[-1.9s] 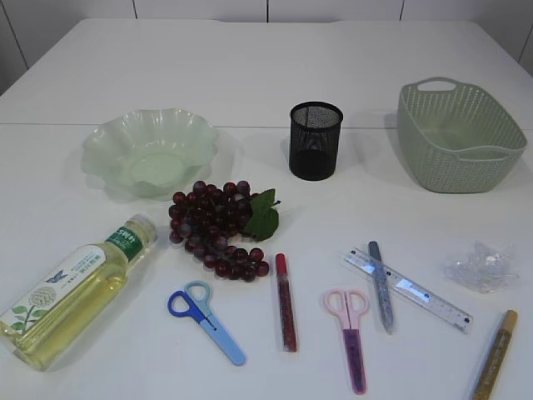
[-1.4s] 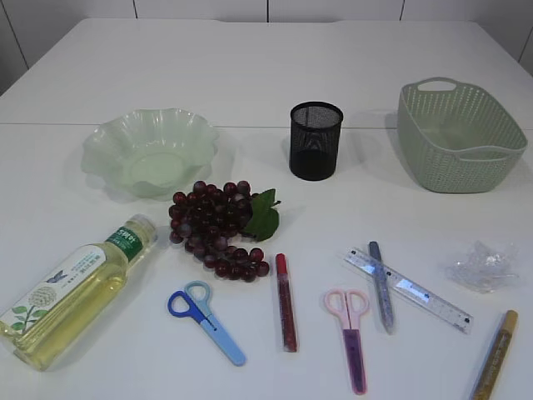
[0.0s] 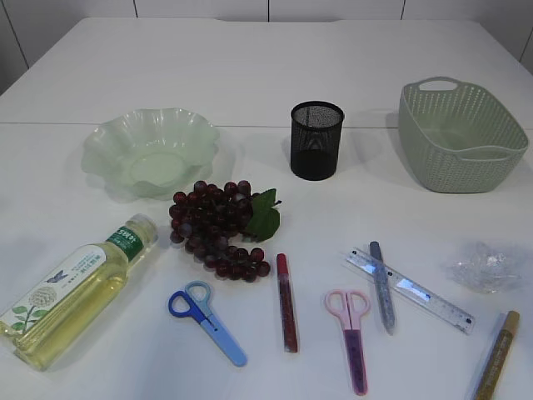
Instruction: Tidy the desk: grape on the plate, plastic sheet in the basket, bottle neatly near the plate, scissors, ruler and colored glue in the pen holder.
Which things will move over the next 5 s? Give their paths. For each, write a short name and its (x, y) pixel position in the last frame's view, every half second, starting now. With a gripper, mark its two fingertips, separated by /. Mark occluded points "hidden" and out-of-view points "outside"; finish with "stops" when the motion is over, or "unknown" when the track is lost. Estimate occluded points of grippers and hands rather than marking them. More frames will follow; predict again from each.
dark red grape bunch: (222, 227) (222, 227) (222, 227) (222, 227) (222, 227) (225, 229) (230, 228) (233, 205) (231, 159) (210, 111) (144, 87)
robot's left gripper: outside (126, 146)/(174, 146) (174, 179)/(217, 179) (165, 187)/(208, 189) (168, 214)/(209, 217) (179, 238)/(219, 238) (192, 246)/(205, 247) (216, 184)/(224, 184) (224, 155)/(232, 155) (219, 91)/(228, 90) (133, 71)/(142, 70)

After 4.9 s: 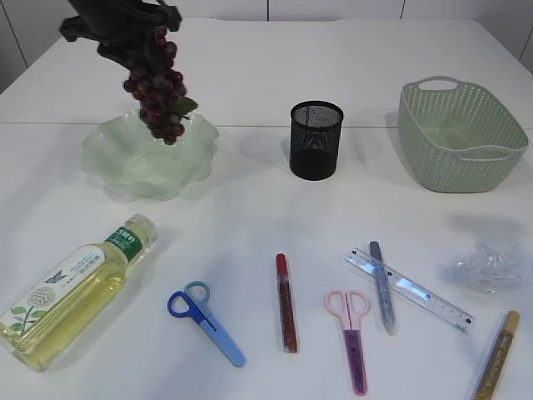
dark red grape bunch: (159, 90) (134, 108) (149, 138) (150, 146) (146, 148) (144, 148) stops
robot's left gripper: (148, 74)/(156, 74) (133, 86)/(142, 86) (144, 128)/(152, 127) (119, 130)/(152, 126) (119, 135)/(157, 129) (108, 135)/(150, 131) (106, 127)/(147, 124) (92, 87)/(134, 83) (90, 56)/(132, 50) (91, 51)/(132, 44) (93, 52)/(134, 43)
robot's right gripper: outside outside outside outside outside outside outside outside (492, 232)/outside (465, 257)/(513, 270) (455, 264)/(499, 277)

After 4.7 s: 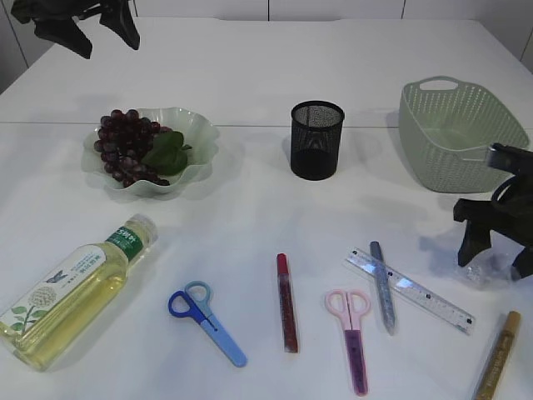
crumpled clear plastic sheet: (484, 267) (483, 268) (484, 264) (507, 238) (520, 136) (498, 87) (471, 120) (461, 148) stops
robot's left gripper: (92, 51)/(133, 44) (94, 51)/(135, 43) (94, 51)/(134, 43) (99, 51)/(138, 42) (113, 50)/(149, 38) (115, 50)/(149, 38) (115, 50)/(148, 38) (115, 48)/(148, 38) outside (5, 97)/(54, 96) (41, 162)/(92, 179)
robot's right gripper: (460, 262)/(507, 275) (459, 268)/(491, 277) (472, 269)/(477, 270) (501, 248)/(506, 249) (530, 132)/outside (493, 68)/(498, 68) (460, 115)/(469, 115) (443, 123)/(482, 125) (458, 56)/(500, 62) (481, 47)/(528, 60) (509, 116)/outside

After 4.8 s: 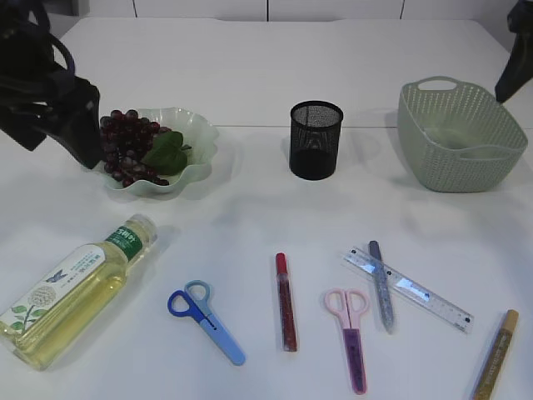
bottle of yellow tea: (75, 294) (75, 294) (75, 294) (75, 294) (75, 294) (75, 293) (67, 288) (32, 234) (19, 223) (27, 172) (36, 137)
robot's left gripper: (34, 142)/(88, 156) (30, 215)/(76, 236) (52, 231)/(92, 252) (73, 238)/(113, 259) (77, 267)/(113, 288) (80, 275)/(108, 292) (73, 274)/(103, 285) (25, 215)/(64, 215) (4, 213)/(44, 210) (17, 175)/(54, 174) (9, 101)/(48, 104)
robot's right gripper: (500, 92)/outside (514, 113)/outside (514, 113)/outside (514, 113)/outside (514, 113)/outside (514, 113)/outside (513, 113)/outside (513, 113)/outside (513, 113)/outside (513, 113)/outside (518, 115)/outside

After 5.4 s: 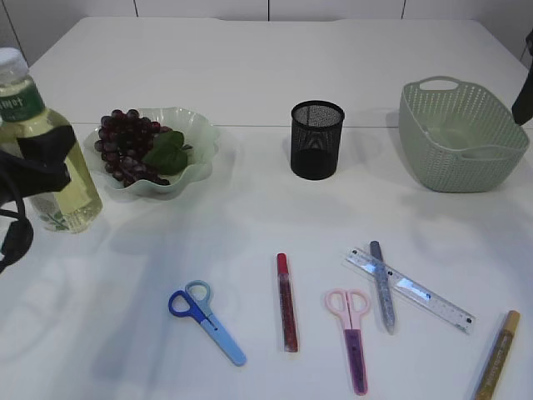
bottle of yellow tea: (47, 148) (84, 164) (95, 182) (97, 182) (96, 184) (92, 186) stops
robot's left gripper: (31, 131)/(68, 133) (71, 148)/(105, 150) (85, 165)/(116, 168) (87, 165)/(124, 169) (75, 165)/(117, 168) (51, 106)/(97, 110) (3, 67)/(54, 68) outside/(24, 90) outside outside outside
robot's right gripper: (518, 115)/outside (519, 116)/outside (519, 116)/outside (519, 116)/outside (519, 116)/outside (519, 116)/outside (519, 116)/outside (516, 115)/outside (502, 116)/outside (427, 186)/(478, 185) (401, 215)/(452, 213)

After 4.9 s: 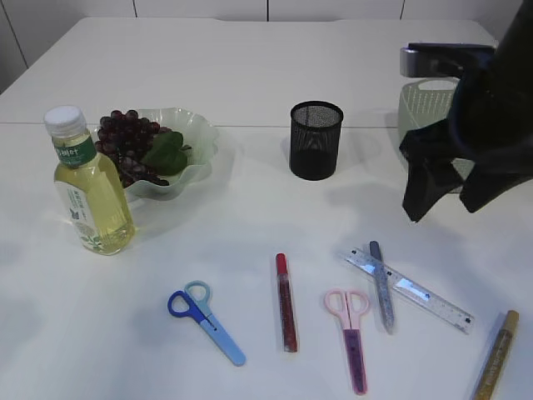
robot's right gripper: (411, 211)/(460, 204) (377, 232)/(431, 239) (404, 282)/(464, 282) (359, 302)/(419, 305) (330, 331)/(387, 333) (326, 339)/(381, 339) (329, 348)/(382, 347) (329, 349)/(382, 348) (316, 330)/(368, 329) (328, 345)/(381, 342) (327, 347)/(379, 343)

